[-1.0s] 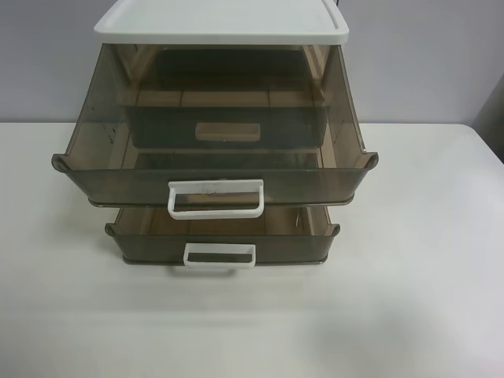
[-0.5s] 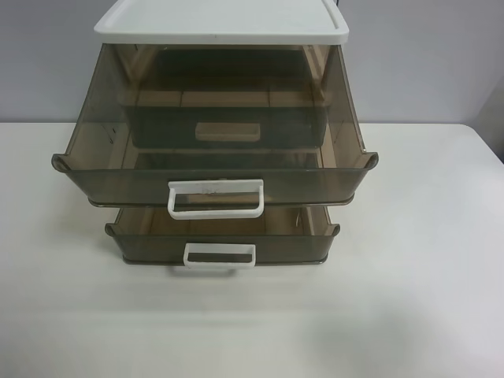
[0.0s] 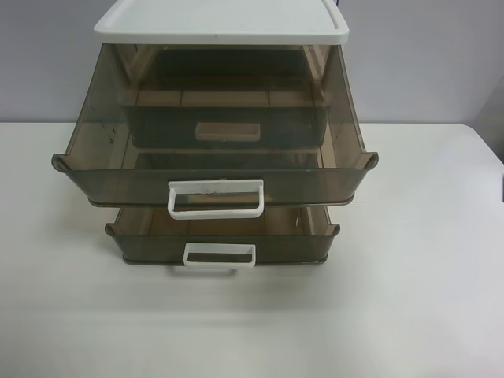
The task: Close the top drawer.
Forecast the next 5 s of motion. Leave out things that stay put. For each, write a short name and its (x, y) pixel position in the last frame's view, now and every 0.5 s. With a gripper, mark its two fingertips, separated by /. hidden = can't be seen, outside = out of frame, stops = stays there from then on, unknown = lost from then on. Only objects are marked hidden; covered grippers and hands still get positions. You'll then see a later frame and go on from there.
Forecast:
smoky translucent drawer with white handle: (215, 128) (215, 128) (215, 128) (215, 128) (215, 127) (211, 117) (200, 96) (201, 97) (204, 93) (213, 84) (219, 77)
black robot gripper: outside outside outside (163, 372)/(187, 376) (163, 360)/(187, 366) (168, 331)/(192, 339) (175, 303)/(198, 311) (150, 320)/(175, 326) (153, 288)/(176, 294) (178, 233)/(199, 240) (188, 191)/(208, 200)

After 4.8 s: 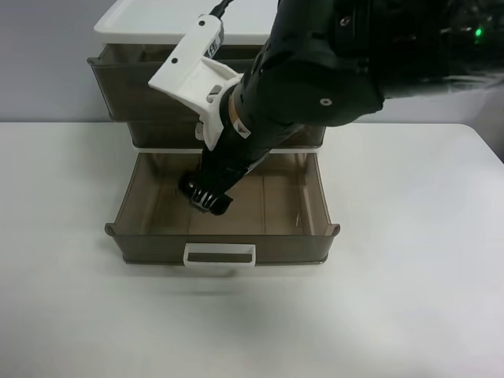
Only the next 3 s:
smoky translucent drawer with white handle: (218, 80) (221, 74) (223, 69) stops
black robot gripper: (191, 205)/(211, 213) (185, 176)/(204, 186) (189, 152)/(211, 161) (250, 148)/(277, 152) (362, 150)/(378, 168) outside outside

